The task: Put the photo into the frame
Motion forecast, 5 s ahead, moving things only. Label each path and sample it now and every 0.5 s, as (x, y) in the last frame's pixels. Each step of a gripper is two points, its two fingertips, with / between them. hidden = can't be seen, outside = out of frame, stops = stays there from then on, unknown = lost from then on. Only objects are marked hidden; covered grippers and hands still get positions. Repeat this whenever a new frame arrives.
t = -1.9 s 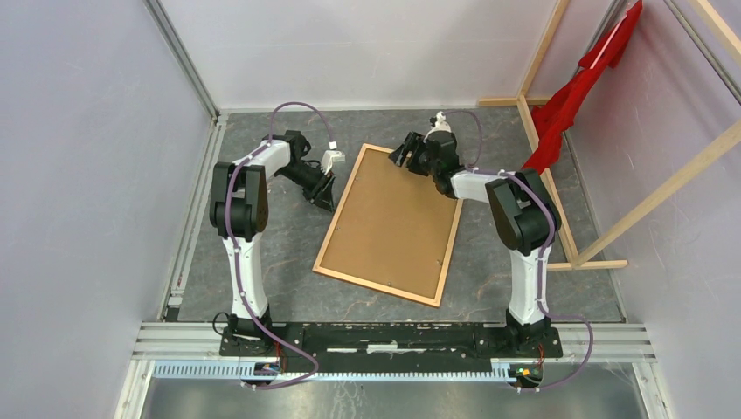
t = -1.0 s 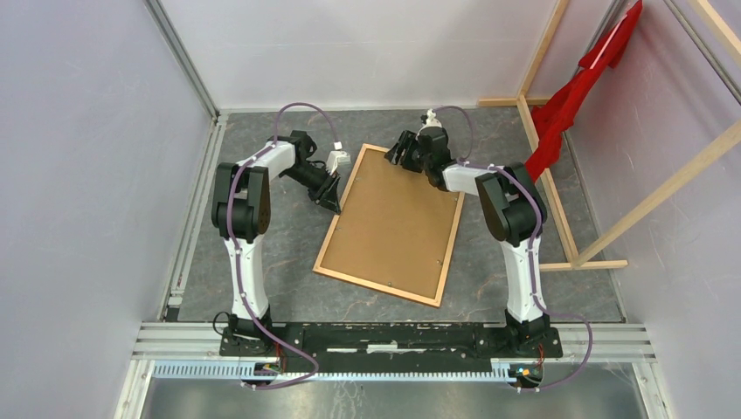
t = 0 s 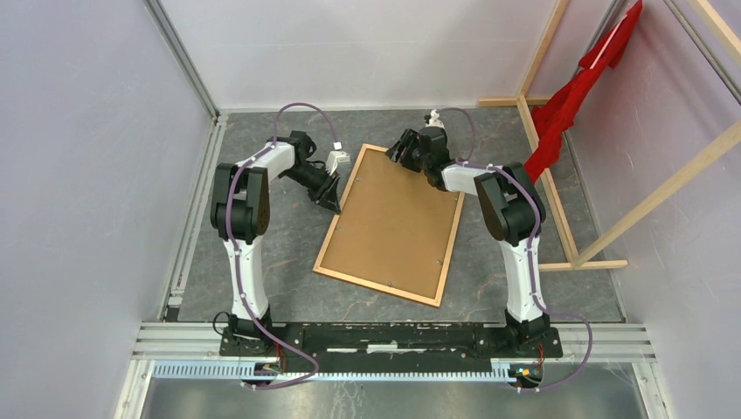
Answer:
wooden picture frame: (396, 220) (396, 220) (396, 220) (396, 220) (396, 220) (396, 223) (407, 229) (408, 229) (408, 229) (404, 227) (375, 209)
robot's left gripper: (338, 210)/(340, 213) (317, 195)/(328, 208) (269, 188)/(285, 198) (266, 199)/(282, 208) (266, 201)/(282, 210) (265, 201)/(281, 209) (265, 199)/(280, 208) (265, 199)/(280, 208) (265, 200)/(280, 209) (265, 200)/(280, 209) (270, 211)/(284, 220)
robot's right gripper: (388, 152)/(402, 158) (359, 174)/(382, 168) (329, 205)/(355, 197) (329, 204)/(351, 197) (335, 205)/(348, 200) (334, 214)/(342, 210) (350, 247)/(359, 238) (345, 244)/(352, 237) (351, 245)/(362, 236) (354, 244)/(357, 241) (325, 214)/(328, 213)

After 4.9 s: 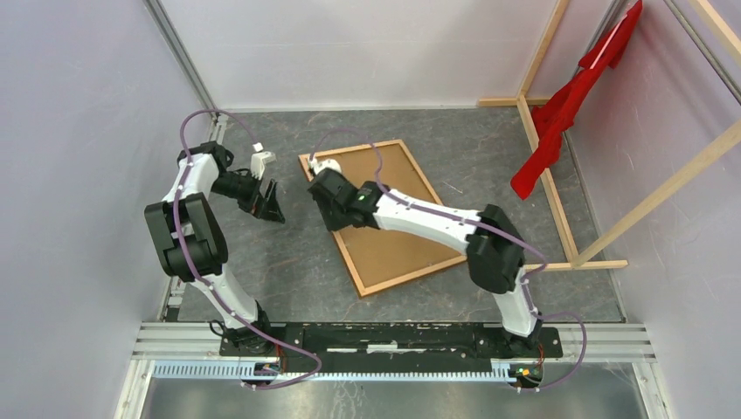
wooden picture frame: (382, 212) (342, 189) (372, 175) (405, 172) (406, 186) (395, 208) (387, 218) stops
robot's left gripper: (270, 211)/(284, 220) (268, 197)/(283, 208) (293, 169)/(308, 185) (302, 172)/(317, 187) (305, 179)/(319, 193) (303, 186)/(318, 200) (286, 208)/(303, 221) (279, 201)/(298, 212) (277, 203)/(297, 206) (279, 197)/(301, 202) (278, 190)/(305, 197)
robot's right gripper: (330, 221)/(333, 220) (307, 162)/(310, 162) (361, 137)/(363, 138) (433, 124)/(438, 130) (453, 150)/(462, 161) (446, 195)/(453, 204) (440, 217)/(446, 226) (435, 207)/(461, 212) (465, 202)/(496, 197) (506, 224)/(539, 227) (503, 203)/(538, 206)

